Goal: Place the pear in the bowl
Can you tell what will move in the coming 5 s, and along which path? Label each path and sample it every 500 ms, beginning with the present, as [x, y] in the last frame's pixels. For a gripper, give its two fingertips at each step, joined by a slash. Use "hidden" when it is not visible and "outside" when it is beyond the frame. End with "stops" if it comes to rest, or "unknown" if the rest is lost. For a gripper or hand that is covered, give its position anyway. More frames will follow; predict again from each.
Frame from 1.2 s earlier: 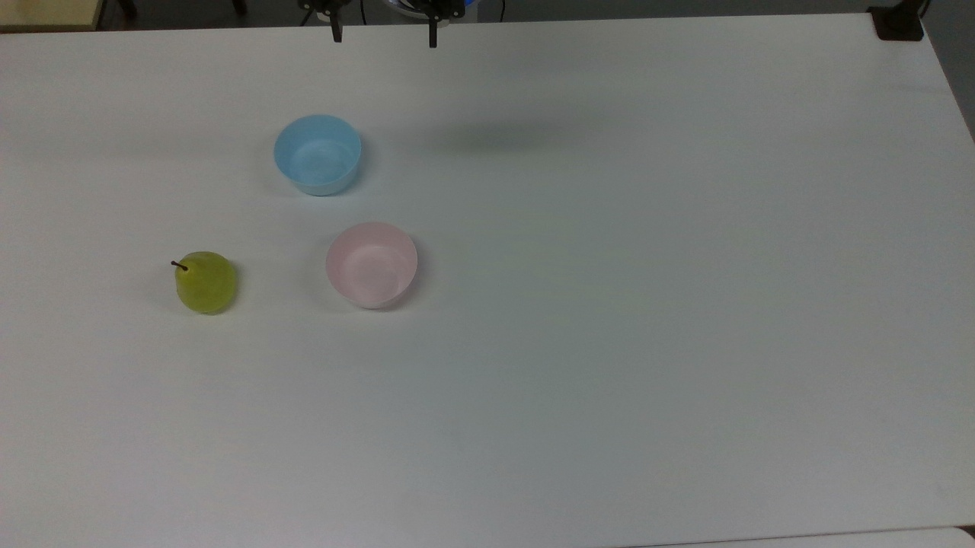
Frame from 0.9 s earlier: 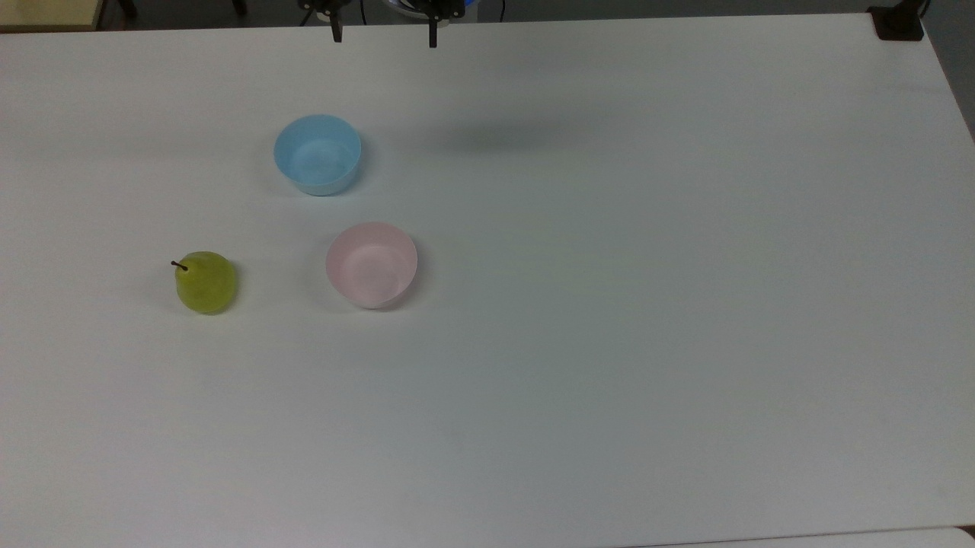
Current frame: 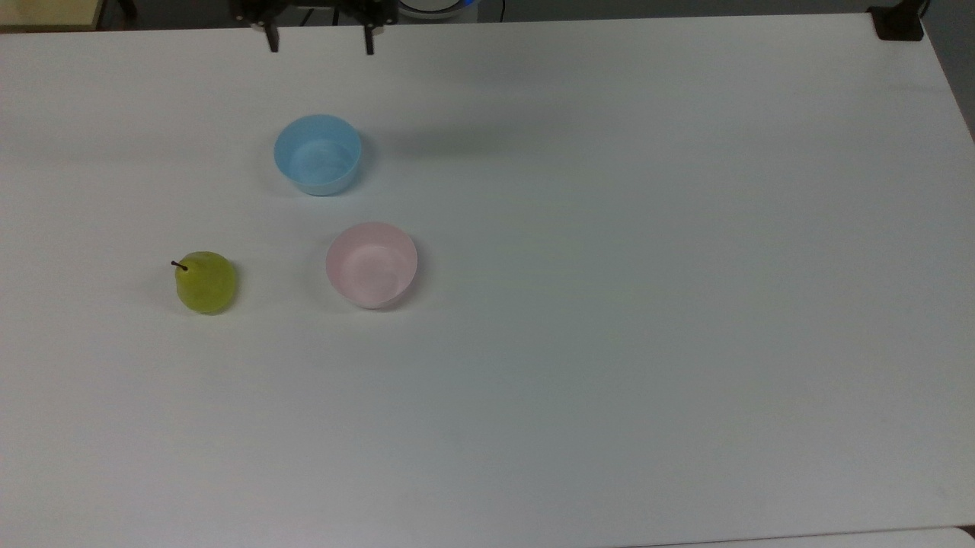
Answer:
green pear: [206, 283] [206, 283] [206, 283] [206, 283] [206, 283] [199, 281] [190, 254] [226, 221] [321, 216] [366, 234] [376, 257]
gripper: [277, 50]/[362, 53] [191, 117]/[275, 122] [164, 198]/[242, 206] [164, 260]/[236, 268] [170, 284]/[238, 292] [177, 293]/[229, 298] [152, 266]/[207, 274] [189, 222]/[247, 228] [297, 222]/[351, 232] [342, 237]/[394, 247] [350, 266]/[399, 276]

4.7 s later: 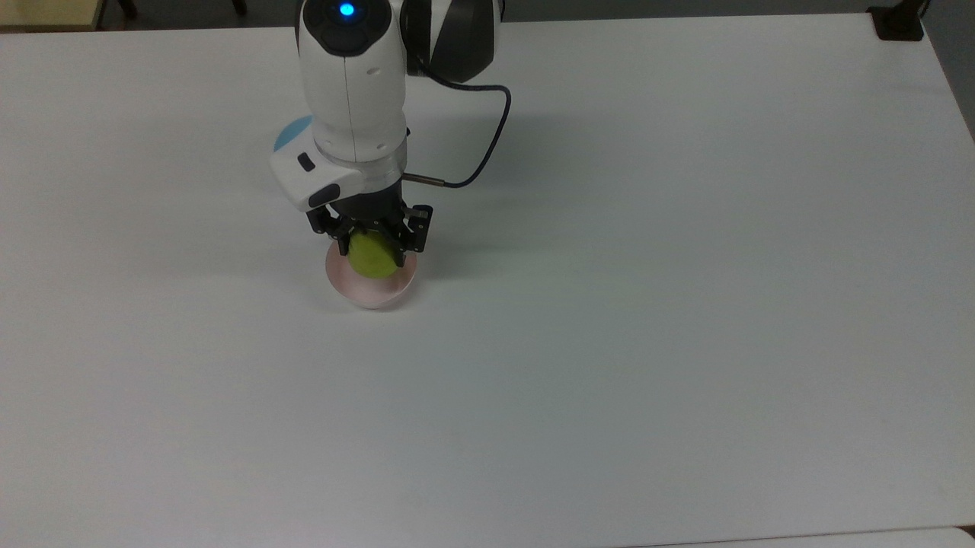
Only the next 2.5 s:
green pear: [375, 248] [377, 264] stops
gripper: [348, 253]/[399, 264] [351, 273]/[400, 283] [344, 273]/[405, 285] [326, 244]/[397, 259] [312, 143]/[392, 160] [346, 56]/[430, 66]

